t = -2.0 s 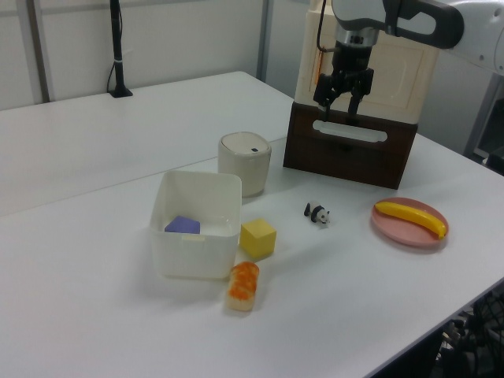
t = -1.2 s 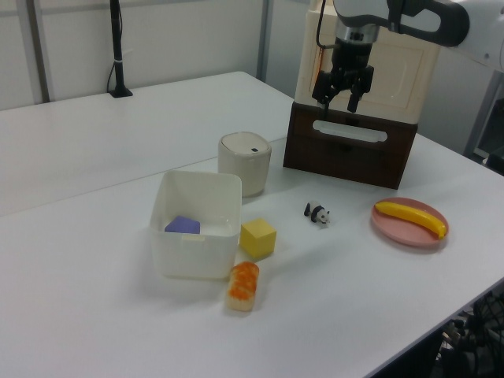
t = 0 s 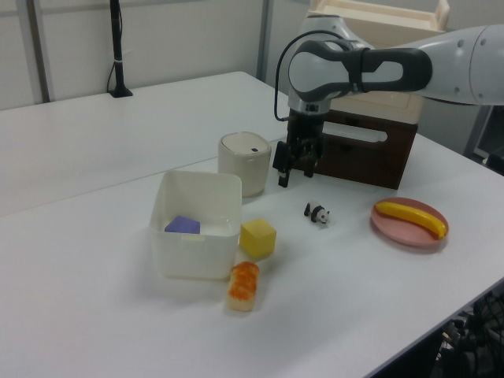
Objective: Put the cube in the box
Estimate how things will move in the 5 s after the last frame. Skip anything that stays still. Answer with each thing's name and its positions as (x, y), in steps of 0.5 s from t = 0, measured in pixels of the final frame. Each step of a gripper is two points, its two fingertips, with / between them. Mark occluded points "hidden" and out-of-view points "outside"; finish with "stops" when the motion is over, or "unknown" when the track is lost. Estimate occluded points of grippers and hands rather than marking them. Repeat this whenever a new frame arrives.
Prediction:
yellow cube: (257, 239) (257, 239) (257, 239) (257, 239) (266, 232) (281, 203) (234, 174) (212, 198) (211, 223) stops
gripper: (307, 176)/(284, 186) (295, 197)/(271, 202) (292, 205)/(269, 209) (281, 218)/(257, 222) (263, 233)/(246, 237) (300, 190)/(287, 191) (247, 155)/(231, 151) (215, 175)/(191, 170) (227, 164)/(198, 158) (292, 146)/(263, 144) (303, 143)/(274, 142)

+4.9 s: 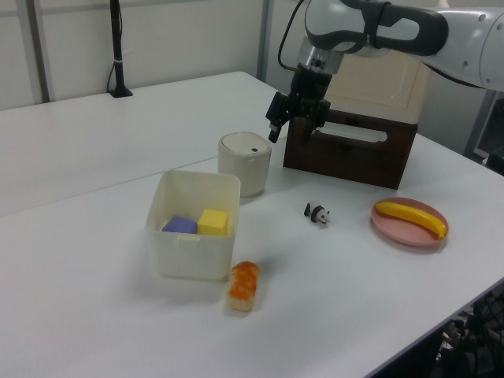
gripper: (302, 143)/(273, 142) (303, 143)/(275, 142) (307, 145)/(278, 142) (310, 137)/(281, 133) (309, 138)/(280, 134) (311, 134)/(282, 131) (312, 133)/(283, 129) (313, 132)/(284, 128) (315, 130)/(286, 127) (318, 129)/(289, 126) (321, 129)/(291, 126)

